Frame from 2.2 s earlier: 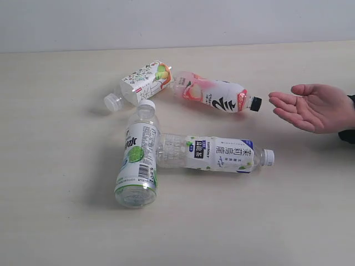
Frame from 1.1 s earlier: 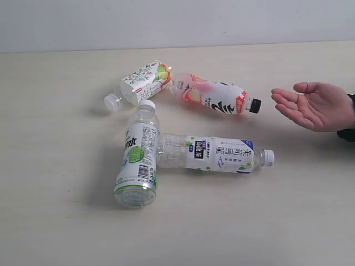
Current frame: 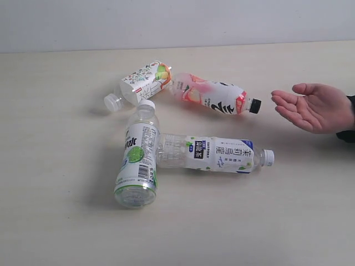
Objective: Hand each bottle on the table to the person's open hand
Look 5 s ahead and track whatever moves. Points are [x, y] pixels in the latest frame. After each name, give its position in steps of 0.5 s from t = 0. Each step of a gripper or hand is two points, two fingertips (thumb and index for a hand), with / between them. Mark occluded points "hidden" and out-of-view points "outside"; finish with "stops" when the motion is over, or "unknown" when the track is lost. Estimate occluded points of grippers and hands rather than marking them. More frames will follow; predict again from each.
bottle with white and blue label: [212, 154] [212, 154] [212, 154] [212, 154] [212, 154] [212, 154] [214, 154] [215, 154] [217, 154] [218, 154] [221, 155]
robot's left gripper: outside outside outside [107, 110]/[108, 110] [124, 126]/[159, 136] [130, 127]/[165, 136] [132, 136]/[165, 146] [133, 135]/[166, 144] [132, 144]/[163, 155] [133, 144]/[165, 155] [131, 145]/[166, 158]

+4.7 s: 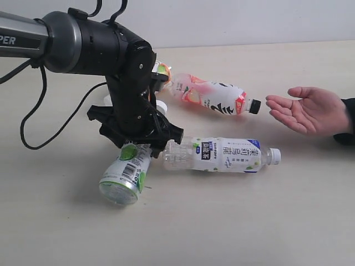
bottle with lime label: [135, 155] [135, 155] [134, 135] [133, 116] [206, 80] [295, 74] [312, 90] [307, 102] [309, 106] [308, 104] [311, 103]
person's hand: [288, 92]/[266, 98] [288, 92]/[267, 98] [288, 92]/[267, 98] [288, 91]/[266, 97] [288, 90]/[265, 96] [287, 92]/[263, 99] [287, 95]/[262, 103] [287, 97]/[263, 105] [289, 96]/[263, 107] [291, 94]/[262, 106] [299, 90]/[269, 97]
robot's left gripper: [133, 143]/[165, 155] [134, 146]/[163, 157] [129, 144]/[158, 155] [128, 110]/[162, 120] [203, 73]/[247, 75] [302, 76]/[352, 65] [316, 99]/[354, 79] [306, 114]/[341, 97] [300, 116]/[349, 95] [298, 113]/[349, 91] [312, 58]/outside

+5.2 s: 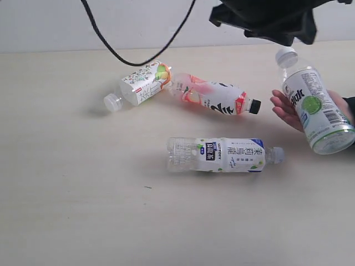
person's hand: [302, 89]/[272, 92] [305, 88]/[273, 90] outside outside outside outside [295, 68]/[276, 65] [287, 75]/[264, 76] [280, 80]/[253, 84] [280, 81]/[252, 85] [279, 83]/[252, 86]
robot's left gripper: [308, 45]/[333, 44] outside [139, 33]/[140, 33] [125, 65]/[126, 65] [125, 64]/[125, 64] [125, 64]/[125, 64] [126, 63]/[126, 63] [133, 56]/[134, 56] [140, 107]/[140, 108] [198, 143]/[198, 143] [219, 137]/[218, 147]

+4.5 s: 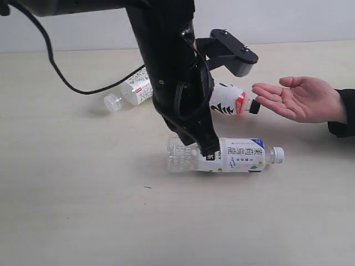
bottle with white and blue label: [222, 155] [222, 155] [222, 155] [222, 155] [222, 155] [222, 155] [224, 149] [227, 134] [258, 112] [306, 85] [305, 84]
person's hand: [280, 81]/[252, 85] [279, 83]/[252, 86] [278, 83]/[252, 87] [277, 84]/[251, 87] [277, 84]/[251, 87] [276, 84]/[251, 88] [275, 85]/[251, 88] [276, 85]/[251, 88] [276, 86]/[251, 90] [277, 88]/[251, 94] [277, 90]/[252, 99]
robot's left gripper: [198, 143]/[198, 143] [219, 137]/[218, 147] [228, 132]/[225, 173] [219, 122]/[222, 165] [218, 126]/[220, 169] [215, 140]/[216, 181] [211, 150]/[212, 182] [200, 141]/[207, 174] [249, 137]/[284, 159] [316, 104]/outside [314, 117]/[354, 102]

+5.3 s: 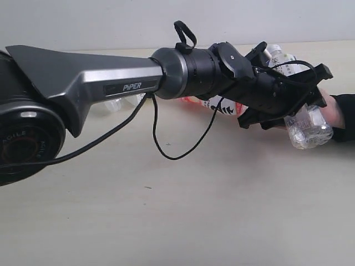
person's hand: [277, 91]/[252, 101] [277, 92]/[253, 102] [280, 93]/[255, 104] [285, 91]/[259, 101] outside outside outside outside [280, 89]/[256, 96] [276, 90]/[254, 97] [274, 88]/[253, 97]
robot's left gripper: [307, 126]/[343, 111] [307, 126]/[342, 109] [304, 130]/[350, 111] [301, 130]/[349, 111] [286, 109]/[340, 98] [285, 97]/[286, 97] [244, 91]/[245, 91] [144, 53]/[144, 53] outside [87, 1]/[87, 2] outside

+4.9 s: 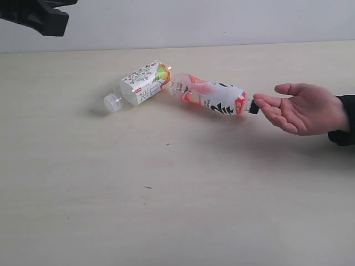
square bottle with fruit label: [141, 85] [141, 85] [141, 85] [141, 85] [141, 85] [141, 85] [141, 85] [141, 85] [141, 85] [138, 85] [129, 66]
person's hand: [275, 89]/[254, 96] [274, 86]/[251, 99] [273, 88]/[251, 102] [273, 89]/[250, 102] [272, 89]/[249, 102] [271, 89]/[248, 102] [270, 93]/[247, 105] [270, 94]/[247, 106] stops
robot's left gripper: outside outside outside [128, 33]/[128, 33] [137, 60]/[141, 63] [131, 53]/[152, 74] [132, 62]/[154, 85] [134, 79]/[154, 101] [134, 82]/[153, 104] [134, 84]/[150, 101] [125, 67]/[144, 83]

